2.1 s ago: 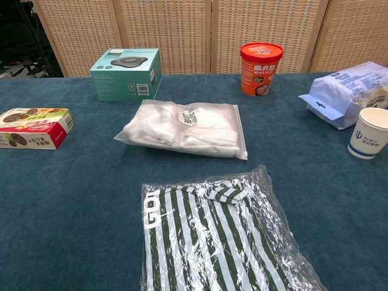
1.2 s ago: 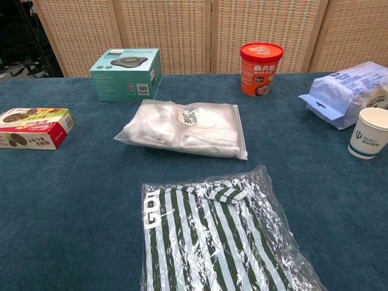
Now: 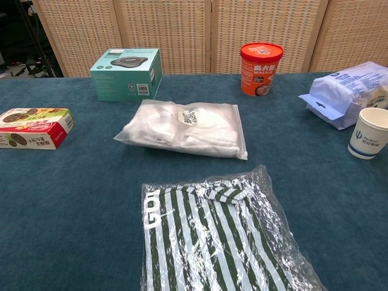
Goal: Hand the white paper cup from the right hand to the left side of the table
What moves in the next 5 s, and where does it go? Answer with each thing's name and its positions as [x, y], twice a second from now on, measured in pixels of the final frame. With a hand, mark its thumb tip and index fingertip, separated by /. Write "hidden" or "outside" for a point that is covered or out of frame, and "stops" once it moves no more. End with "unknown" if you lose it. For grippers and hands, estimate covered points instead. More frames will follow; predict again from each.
white paper cup: [370, 133] [370, 133] [370, 133] [370, 133] [370, 133] [371, 134] [372, 134] [373, 128] [367, 111] [330, 88] [271, 99]
right robot hand: outside [387, 133]/[355, 85] [380, 134]/[349, 88] [387, 137]/[358, 93] [386, 137]/[360, 97] [387, 139]/[366, 104] [381, 137]/[368, 110] [382, 130]/[370, 105] [377, 114]/[365, 87] [337, 93]/[324, 62] [274, 105]/[261, 74]

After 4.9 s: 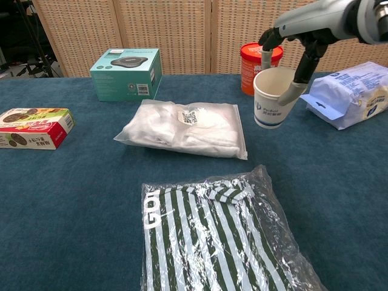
white paper cup: [275, 97] [241, 112] [211, 131] [194, 142] [193, 144] [196, 150] [194, 155] [185, 153] stops
right robot hand: [279, 103]/[266, 72] [241, 119]/[230, 87] [211, 139]/[201, 106] [193, 150]/[183, 117] [192, 152]/[184, 120] [196, 159]/[187, 127] [197, 165]/[186, 127] [203, 161]/[183, 106] [253, 138]/[224, 82] [343, 101]/[307, 33] outside

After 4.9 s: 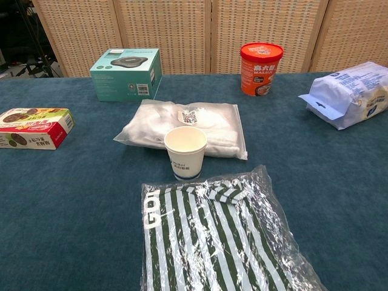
white paper cup: [186, 153] [186, 153] [186, 153] [186, 153] [186, 153] [184, 154] [180, 141] [159, 93] [60, 67] [7, 72] [0, 92]
left robot hand: outside [21, 145]/[71, 67] [110, 154]/[156, 98] [162, 161]/[202, 107] [164, 165]/[199, 115] [166, 165]/[193, 127] [165, 149]/[186, 116] [143, 98]/[162, 64] [45, 72]/[57, 39] outside outside

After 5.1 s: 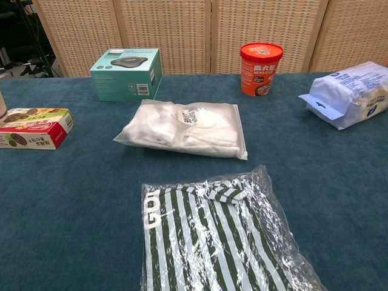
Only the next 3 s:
white paper cup: [0, 97] [4, 102] [7, 102] stops

